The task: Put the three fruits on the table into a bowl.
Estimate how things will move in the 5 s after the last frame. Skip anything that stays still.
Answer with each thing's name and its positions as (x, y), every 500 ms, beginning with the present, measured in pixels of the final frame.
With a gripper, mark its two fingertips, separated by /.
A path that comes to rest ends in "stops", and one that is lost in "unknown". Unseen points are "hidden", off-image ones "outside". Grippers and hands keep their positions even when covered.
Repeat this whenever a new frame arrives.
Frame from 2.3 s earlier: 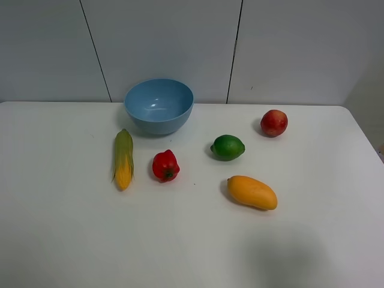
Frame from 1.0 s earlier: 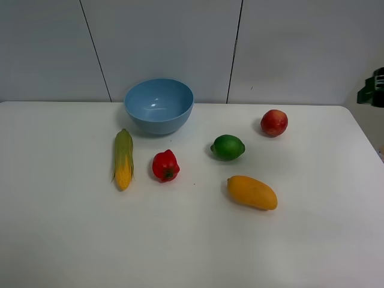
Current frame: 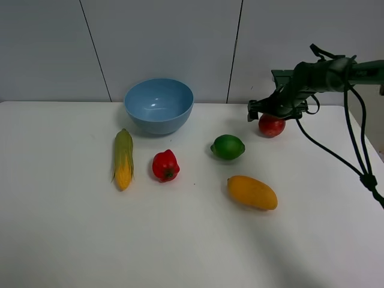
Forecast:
red pomegranate: (272, 124) (265, 118) (239, 82) (181, 60) (165, 99) (158, 107) (163, 112) (161, 108) (165, 105) stops
green lime: (227, 148) (227, 148) (227, 148) (227, 148) (227, 148) (227, 148) (227, 148) (227, 148) (227, 148) (227, 140) (214, 122)
black robot gripper: (250, 119)/(289, 118) (248, 120)/(280, 118) (223, 82)/(255, 83) (164, 63)/(196, 60) (152, 98)/(183, 92) (161, 85)/(195, 76) (190, 95)/(221, 82) (210, 134)/(238, 118) (213, 153)/(239, 136) (212, 151)/(236, 135) (200, 132)/(224, 117)

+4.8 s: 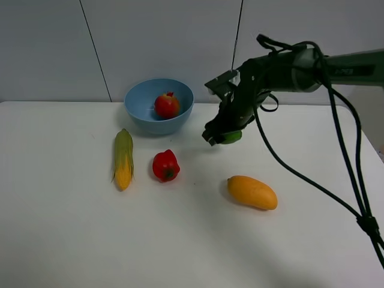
green lime: (226, 132) (196, 107) (172, 99) (158, 115) (157, 119) stops
orange-yellow mango: (252, 193) (252, 193) (252, 193) (252, 193) (252, 193) (252, 193) (252, 193) (252, 193) (252, 192) (241, 172) (213, 128)
black robot gripper: (211, 143)/(235, 127) (183, 115)/(207, 102) (163, 95)/(189, 85) (154, 89)/(186, 80) (162, 62)/(198, 51) (197, 106)/(232, 90) (231, 187)/(262, 168) (238, 201)/(264, 181) (241, 204)/(263, 184) (228, 185)/(250, 165) (200, 140)/(223, 123)

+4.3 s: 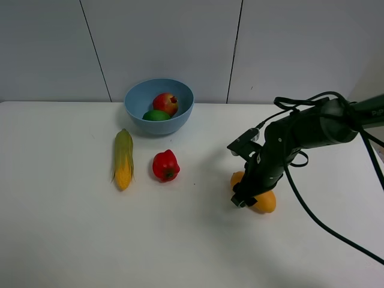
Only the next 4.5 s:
orange-yellow mango: (253, 192) (225, 148) (197, 103) (174, 72) (178, 96) (179, 106) stops
black robot gripper: (240, 205)/(262, 184) (212, 160)/(235, 142) (184, 114)/(208, 99) (158, 80)/(185, 68) (152, 81)/(184, 70) outside outside outside outside outside

